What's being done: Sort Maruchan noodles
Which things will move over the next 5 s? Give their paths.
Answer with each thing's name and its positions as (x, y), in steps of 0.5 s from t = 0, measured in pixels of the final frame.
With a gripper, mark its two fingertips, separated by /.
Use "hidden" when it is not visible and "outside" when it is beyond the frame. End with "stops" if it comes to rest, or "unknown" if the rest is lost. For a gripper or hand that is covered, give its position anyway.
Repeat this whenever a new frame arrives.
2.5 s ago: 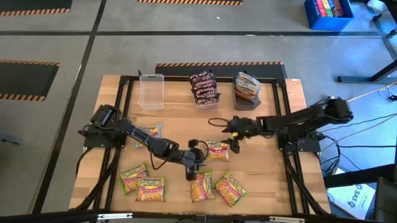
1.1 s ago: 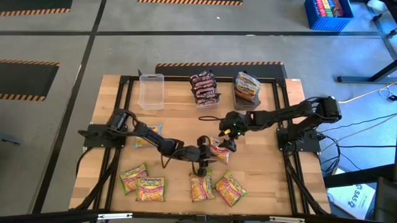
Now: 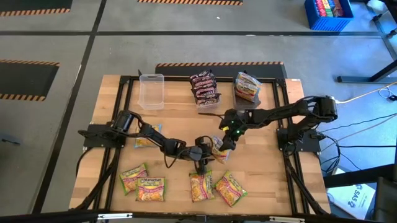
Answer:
blue-edged yellow noodle packet: (220, 150) (219, 149) (218, 148) (217, 148) (216, 148) (224, 133) (236, 109) (246, 89) (246, 91) (245, 93) (245, 95)
robot's left gripper: (214, 155)/(214, 160) (214, 155)/(214, 160) (214, 156)/(214, 160) (207, 154)/(207, 159) stops
robot's right gripper: (219, 150)/(221, 144) (215, 152)/(218, 145) (216, 149)/(217, 146) (216, 149)/(216, 146) (215, 147)/(215, 146) (218, 143)/(218, 142) (239, 110)/(240, 109) (249, 90)/(250, 88) (247, 92)/(248, 91) (244, 94)/(245, 93) (247, 96)/(250, 90)

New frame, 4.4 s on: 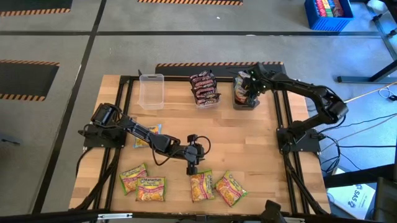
blue-edged yellow noodle packet: (148, 136) (148, 136) (148, 136) (148, 136) (148, 135) (157, 137) (177, 141) (196, 146) (205, 152) (207, 156) (209, 156)
robot's left gripper: (205, 154)/(205, 159) (205, 154)/(205, 159) (207, 155)/(207, 160) (185, 146)/(186, 151) (149, 135)/(153, 138) (143, 137)/(147, 139) (168, 136)/(169, 141) (192, 146)/(192, 150) (204, 153)/(204, 157) (198, 163)/(197, 168) (198, 162)/(198, 167)
robot's right gripper: (245, 95)/(245, 93) (246, 96)/(248, 91) (250, 99)/(253, 94) (231, 122)/(231, 119) (222, 143)/(222, 140) (221, 147)/(221, 138) (223, 148)/(223, 138) (224, 150)/(224, 140) (214, 148)/(216, 139) (209, 152)/(212, 145) (207, 156)/(210, 150)

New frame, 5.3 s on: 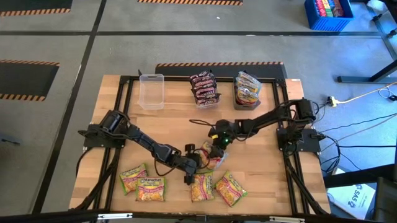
blue-edged yellow noodle packet: (211, 155) (220, 141) (229, 126) (238, 111) (244, 94) (247, 92) (248, 92) (250, 93) (250, 94) stops
robot's left gripper: (200, 161)/(200, 166) (200, 160)/(201, 165) (196, 157)/(196, 162) (196, 155)/(196, 160) (197, 154)/(197, 159) stops
robot's right gripper: (206, 159)/(208, 153) (207, 161)/(207, 157) (212, 153)/(212, 151) (234, 117)/(235, 113) (249, 94)/(251, 90) (247, 98)/(248, 94) (246, 100)/(247, 97) (248, 99)/(249, 96) (249, 105)/(249, 101) (247, 105)/(247, 102) (244, 106)/(244, 103)

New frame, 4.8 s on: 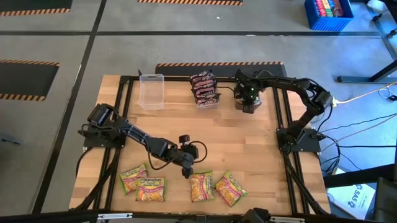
green-edged yellow noodle packet: (202, 186) (202, 186) (202, 186) (202, 186) (202, 186) (202, 186) (201, 177) (204, 165) stops
robot's left gripper: (197, 152)/(198, 157) (197, 152)/(198, 157) (198, 153)/(198, 158) (202, 163)/(202, 168) (201, 178)/(202, 183) (195, 188)/(195, 194) (192, 184)/(192, 190) (196, 173)/(197, 179) (201, 167)/(202, 171) stops
robot's right gripper: (244, 106)/(244, 102) (245, 105)/(247, 99) (242, 113)/(244, 105) (235, 147)/(236, 138) (228, 184)/(224, 172) (211, 202)/(208, 193) (204, 181)/(204, 179) (214, 161)/(214, 160) (220, 152)/(220, 151) (217, 157)/(220, 151) (208, 166)/(212, 158)

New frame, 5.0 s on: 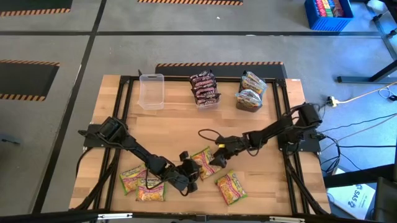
green-edged yellow noodle packet: (205, 164) (200, 167) (200, 172) (199, 175) (196, 176) (196, 178) (197, 180) (197, 182) (199, 177) (200, 172) (201, 169)
robot's left gripper: (201, 167)/(202, 172) (201, 169)/(202, 174) (199, 175)/(199, 180) (195, 169)/(196, 174) (193, 171)/(193, 180) (190, 173)/(190, 182) (191, 172)/(192, 180) (185, 180)/(187, 189) (183, 180)/(186, 189) (185, 168)/(187, 177) (182, 168)/(185, 177)
robot's right gripper: (209, 165)/(213, 158) (202, 170)/(204, 162) (202, 169)/(202, 167) (199, 171)/(199, 171) (196, 175)/(196, 175) (193, 175)/(193, 175) (193, 175)/(193, 175) (205, 169)/(205, 168) (206, 173)/(206, 172) (213, 164)/(213, 159) (213, 160)/(213, 154)

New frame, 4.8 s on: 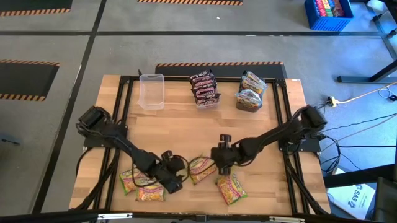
green-edged yellow noodle packet: (201, 169) (200, 169) (201, 169) (200, 169) (199, 170) (200, 169) (198, 166) (197, 162) (196, 157) (194, 154) hidden
robot's left gripper: (181, 168)/(184, 177) (186, 172)/(190, 181) (189, 170)/(192, 179) (190, 169)/(193, 178) (191, 166)/(195, 175) (189, 170)/(192, 180) (188, 165)/(191, 175) (192, 163)/(194, 173) (191, 155)/(193, 165) (191, 158)/(192, 163) (175, 141)/(176, 145)
robot's right gripper: (215, 158)/(215, 151) (213, 163)/(214, 158) (212, 167)/(214, 159) (207, 172)/(208, 164) (203, 173)/(201, 168) (203, 171)/(202, 168) (201, 168)/(201, 164) (198, 166)/(198, 162) (193, 161)/(193, 156) (193, 163)/(193, 156) (207, 164)/(207, 153)

